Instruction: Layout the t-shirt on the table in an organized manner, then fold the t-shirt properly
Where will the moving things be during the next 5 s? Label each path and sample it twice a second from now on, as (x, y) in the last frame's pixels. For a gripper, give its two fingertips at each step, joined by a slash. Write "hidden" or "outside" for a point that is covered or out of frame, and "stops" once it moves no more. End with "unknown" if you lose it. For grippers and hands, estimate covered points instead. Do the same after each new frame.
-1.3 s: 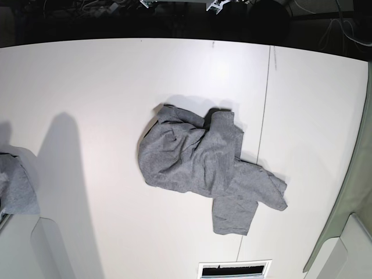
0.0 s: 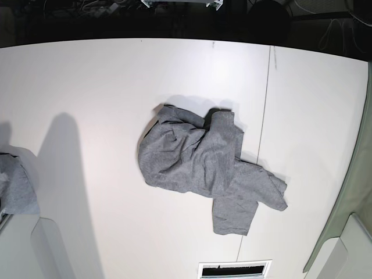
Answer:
grey t-shirt: (210, 167) (210, 167) (210, 167) (210, 167) (210, 167) (210, 168) (221, 172) (224, 164) (223, 161) (224, 162) (226, 163)
robot's left gripper: outside outside outside (252, 43)/(242, 37) (255, 126)/(238, 118) (212, 137)/(201, 130) (247, 154)/(245, 153) (269, 187)/(267, 186) (296, 193)/(294, 192) (296, 179)/(294, 178) (304, 183)/(302, 182)
robot's right gripper: outside outside outside (165, 14)/(158, 21) (179, 113)/(160, 125) (195, 125)/(177, 134) (162, 158)/(160, 159) (114, 194)/(105, 195) (102, 177)/(78, 175) (158, 136)/(137, 138) (177, 157)/(168, 158)

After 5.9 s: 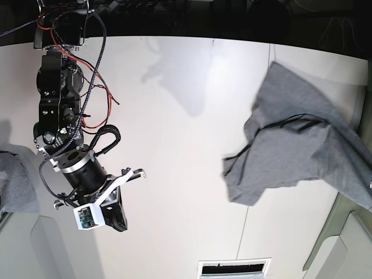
grey t-shirt: (299, 139) (327, 135) (272, 118) (217, 100) (214, 98) (201, 119) (161, 156) (124, 165) (119, 165) (126, 162) (144, 158)
robot's left gripper: outside (329, 210)/(327, 209) (158, 72)/(154, 55) (178, 103)/(169, 84) (262, 145)/(249, 136) (271, 167)/(258, 159) (269, 180)/(257, 173) (204, 175)/(187, 162) (161, 173)/(147, 157) (202, 192)/(201, 191) (250, 241)/(249, 240)
robot's right gripper: (122, 234)/(122, 234) (139, 176)/(135, 177) (127, 175)/(119, 176) (147, 168)/(128, 168) (203, 138)/(185, 143) (191, 180)/(190, 181) (77, 224)/(76, 224) (76, 160)/(75, 160) (79, 150)/(78, 150) (78, 154)/(77, 154) (67, 165)/(66, 165)

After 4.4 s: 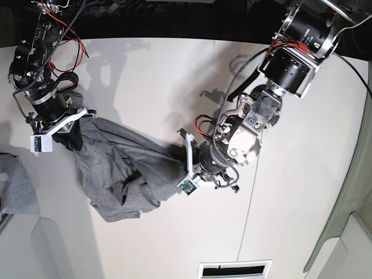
grey t-shirt: (122, 163) (140, 158) (159, 154) (169, 152) (167, 153) (166, 153) (165, 154) (165, 155) (167, 155) (171, 149) (171, 149)
robot's left gripper: (185, 175)/(185, 174) (239, 229)/(238, 228) (263, 208)/(253, 196) (277, 160)/(263, 147) (272, 139)/(258, 130) (248, 146)/(244, 144) (284, 192)/(283, 192) (298, 211)/(297, 210) (278, 172)/(276, 170) (275, 162)/(264, 156) (254, 111)/(243, 103)
robot's right gripper: (78, 153)/(77, 153) (74, 163)/(73, 163) (52, 166)/(46, 166) (59, 135)/(39, 131) (91, 99)/(72, 96) (135, 119)/(120, 114) (109, 146)/(108, 146) (54, 157)/(53, 157) (37, 144)/(37, 144) (68, 146)/(67, 146) (69, 150)/(69, 150)

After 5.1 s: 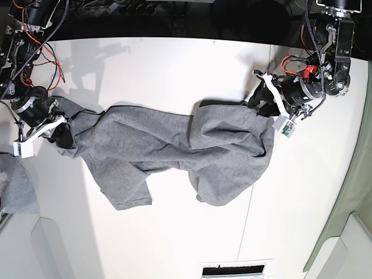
grey t-shirt: (171, 149) (167, 150) (162, 151) (160, 139) (161, 119) (163, 116) (165, 115) (168, 115) (171, 115) (171, 115) (167, 114)
robot's left gripper: (256, 116)/(243, 108) (244, 123)/(230, 112) (255, 148)/(254, 147) (270, 97)/(269, 96) (268, 76)/(259, 59) (281, 155)/(268, 142) (249, 155)/(237, 150) (243, 158)/(242, 158) (262, 141)/(261, 140) (251, 135)/(249, 134) (264, 143)/(263, 143)
robot's right gripper: (69, 150)/(69, 150) (69, 150)/(69, 150) (67, 149)/(66, 149) (26, 132)/(26, 132) (34, 105)/(24, 102) (20, 173)/(9, 169) (79, 173)/(67, 171) (102, 171)/(101, 171) (71, 157)/(71, 157) (123, 170)/(105, 168) (91, 167)/(90, 167)

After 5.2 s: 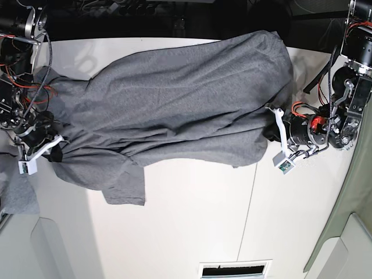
grey t-shirt: (164, 113) (154, 107) (144, 101) (141, 99) (137, 99) stops
robot's left gripper: (260, 133)/(259, 132) (231, 104)/(222, 87) (240, 141)/(227, 129) (217, 125)/(217, 125) (166, 81)/(166, 80) (170, 105)/(164, 89) (161, 101)/(149, 79) (160, 98)/(158, 94) (163, 103)/(151, 80) (168, 103)/(155, 81) (166, 103)/(165, 101)
robot's right gripper: (62, 164)/(61, 164) (39, 126)/(38, 126) (38, 127)/(38, 126) (42, 127)/(41, 127) (51, 129)/(51, 129) stops

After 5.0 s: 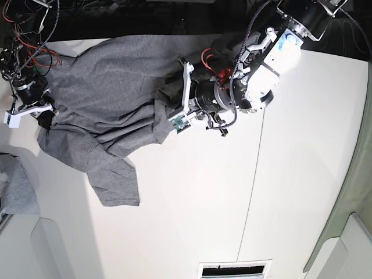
grey t-shirt: (138, 99) (139, 99) (139, 98) (145, 101) (158, 109) (161, 111) (161, 111) (165, 112) (169, 112) (172, 112) (173, 112)
robot's left gripper: (166, 103)/(165, 101) (183, 124)/(182, 123) (194, 124)/(192, 122) (220, 155)/(218, 154) (267, 185)/(258, 178) (273, 174)/(261, 165) (260, 135)/(260, 135) (265, 134)/(265, 133) (288, 131)/(287, 131) (284, 174)/(283, 173) (283, 170)/(282, 170)
robot's right gripper: (51, 130)/(51, 130) (36, 170)/(27, 167) (88, 183)/(70, 181) (94, 171)/(92, 171) (69, 184)/(53, 179) (76, 182)/(62, 175) (80, 172)/(79, 172) (93, 159)/(93, 159) (83, 157)/(82, 157) (85, 176)/(84, 176) (81, 155)/(81, 155)

